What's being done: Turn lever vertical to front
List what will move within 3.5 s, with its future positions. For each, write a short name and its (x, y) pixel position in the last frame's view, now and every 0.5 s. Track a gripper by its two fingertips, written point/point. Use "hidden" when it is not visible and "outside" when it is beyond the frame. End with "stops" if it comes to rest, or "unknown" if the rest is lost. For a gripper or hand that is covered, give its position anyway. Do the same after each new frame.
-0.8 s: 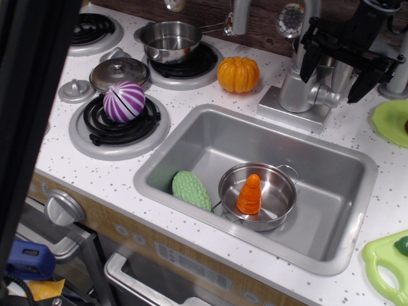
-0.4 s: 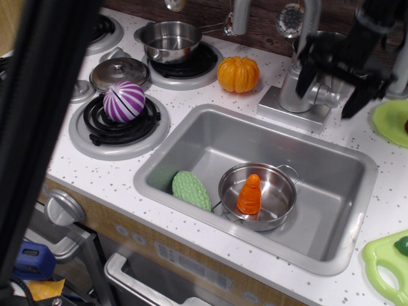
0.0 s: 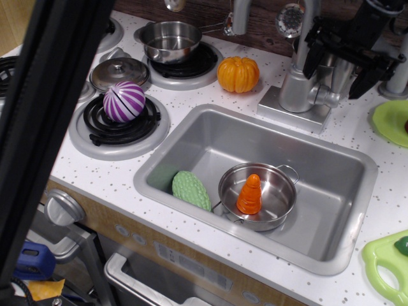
silver faucet lever: (337, 82) (337, 82) (337, 82) (335, 85) (332, 92) (330, 97) (327, 105) (325, 111)
black gripper: (308, 78)/(351, 99) (315, 67)/(357, 89) (319, 63)/(360, 84) (323, 74)/(353, 87) (323, 88)/(346, 95) (318, 102)/(341, 107) (313, 119)/(336, 124) (308, 134)/(331, 139)

